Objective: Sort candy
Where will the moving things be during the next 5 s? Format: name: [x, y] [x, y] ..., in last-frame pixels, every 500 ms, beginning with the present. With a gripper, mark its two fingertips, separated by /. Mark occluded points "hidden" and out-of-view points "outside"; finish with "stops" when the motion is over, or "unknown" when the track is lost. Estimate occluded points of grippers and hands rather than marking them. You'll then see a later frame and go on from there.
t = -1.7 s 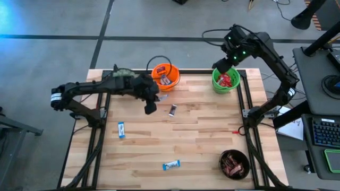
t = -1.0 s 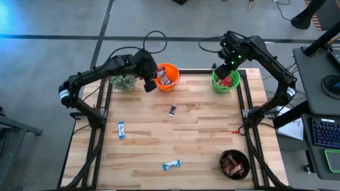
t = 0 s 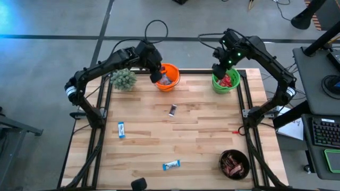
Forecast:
robot's left gripper: [160, 65]/[162, 68] [152, 69]/[153, 73] [146, 67]/[148, 71] [139, 62]/[141, 66] [136, 57]/[137, 62] stops
robot's right gripper: [213, 73]/[215, 71] [204, 70]/[205, 68] [193, 93]/[193, 91] [185, 113]/[185, 107] [178, 136]/[177, 130] [174, 144]/[174, 138] [173, 149]/[173, 143] [173, 156]/[174, 150] [173, 165]/[173, 159] [174, 167]/[174, 161] [175, 168]/[175, 163]

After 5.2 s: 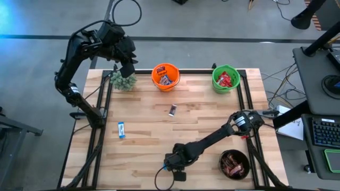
blue and white candy bar: [172, 165] hidden hidden [169, 109] [169, 87] [169, 75] [170, 66] [169, 63] [168, 62] [167, 62] [165, 61]
robot's left gripper: [136, 57]/[138, 62] [136, 57]/[138, 62] [136, 57]/[138, 62] [136, 57]/[138, 62] [140, 56]/[142, 61] [151, 62]/[153, 67] [161, 62]/[162, 65] [164, 59]/[165, 63] [167, 61]/[167, 64] [167, 62]/[167, 63] [163, 61]/[163, 61]
robot's right gripper: [176, 167]/[176, 166] [177, 159]/[177, 159] [174, 145]/[174, 145] [171, 113]/[171, 113] [175, 87]/[175, 87] [173, 77]/[173, 77] [174, 68]/[174, 67] [173, 66]/[173, 66] [173, 65]/[173, 65] [173, 64]/[173, 64] [175, 60]/[177, 56]

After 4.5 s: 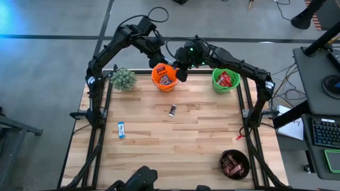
blue and white candy bar: [167, 62] [165, 61] [162, 61] [161, 61] [161, 64] [162, 73] [164, 81] stops
robot's left gripper: [167, 62]/[167, 63] [163, 61]/[163, 61] [161, 60]/[161, 60] [158, 60]/[158, 60] [159, 63]/[159, 63] [159, 64]/[159, 66] [158, 64]/[158, 66] [155, 64]/[156, 67] [154, 65]/[155, 68] [149, 62]/[150, 65] [143, 60]/[144, 63]
robot's right gripper: [173, 64]/[173, 64] [175, 60]/[177, 56] [181, 63]/[184, 57] [189, 64]/[191, 59] [189, 62]/[192, 58] [189, 60]/[192, 56] [183, 67]/[185, 62] [179, 80]/[181, 75] [174, 88]/[178, 83] [171, 96]/[175, 92] [173, 98]/[178, 95]

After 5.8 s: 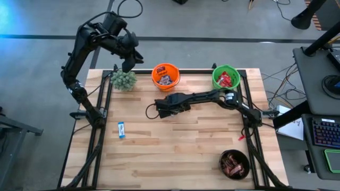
dark brown candy bar: [173, 110] hidden hidden hidden hidden hidden hidden hidden hidden hidden [234, 175]
robot's left gripper: [143, 59]/[143, 62] [143, 59]/[143, 62] [143, 59]/[143, 62] [143, 59]/[143, 62] [141, 58]/[142, 61] [141, 58]/[142, 61] [141, 58]/[142, 61] [141, 58]/[142, 61] [141, 58]/[142, 61] [141, 58]/[142, 61] [134, 50]/[137, 56]
robot's right gripper: [170, 111]/[176, 110] [171, 111]/[174, 110] [172, 112]/[173, 112] [177, 113]/[177, 113] [187, 119]/[187, 119] [199, 133]/[199, 133] [217, 155]/[218, 155] [232, 169]/[232, 169] [236, 171]/[241, 169] [213, 150]/[219, 148] [202, 121]/[208, 116]

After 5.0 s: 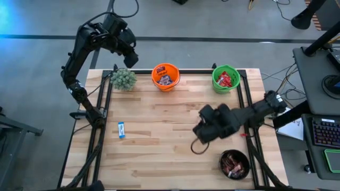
blue and white candy bar: [121, 130] [121, 130] [121, 130] [121, 130] [121, 130] [121, 130] [121, 130] [121, 130] [120, 130] [122, 131] [130, 131]
robot's left gripper: [134, 50]/[137, 56] [134, 51]/[138, 56] [134, 52]/[140, 55] [126, 75]/[132, 78] [121, 94]/[127, 96] [118, 112]/[125, 115] [118, 123]/[124, 125] [118, 126]/[124, 128] [118, 129]/[124, 130] [122, 132]/[123, 132] [131, 131]/[131, 131]
robot's right gripper: [202, 121]/[208, 116] [208, 93]/[213, 87] [218, 80]/[223, 73] [218, 78]/[223, 71] [215, 74]/[220, 67] [213, 74]/[217, 67] [213, 74]/[217, 67] [213, 74]/[217, 67] [211, 74]/[215, 67] stops

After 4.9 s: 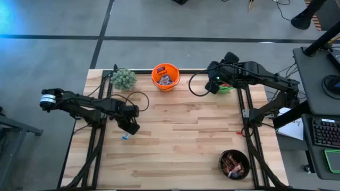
blue and white candy bar: [127, 133] [142, 120] [149, 105] [153, 87] [156, 80] [160, 76] [162, 76] [162, 74] [164, 66] [162, 59] [158, 60]
robot's left gripper: [129, 132]/[129, 132] [141, 124]/[141, 124] [149, 107]/[150, 107] [155, 86]/[155, 86] [158, 77]/[158, 77] [162, 76]/[162, 77] [164, 77]/[164, 77] [163, 76]/[163, 77] [152, 74]/[153, 79] [138, 82]/[139, 87] [129, 86]/[130, 91]
robot's right gripper: [211, 73]/[215, 66] [206, 76]/[211, 71] [201, 87]/[206, 82] [176, 91]/[179, 85] [164, 85]/[167, 78] [158, 83]/[161, 77] [159, 81]/[161, 78] [160, 79]/[160, 79] [163, 69]/[164, 68] [160, 61]/[160, 61] [158, 66]/[159, 65]

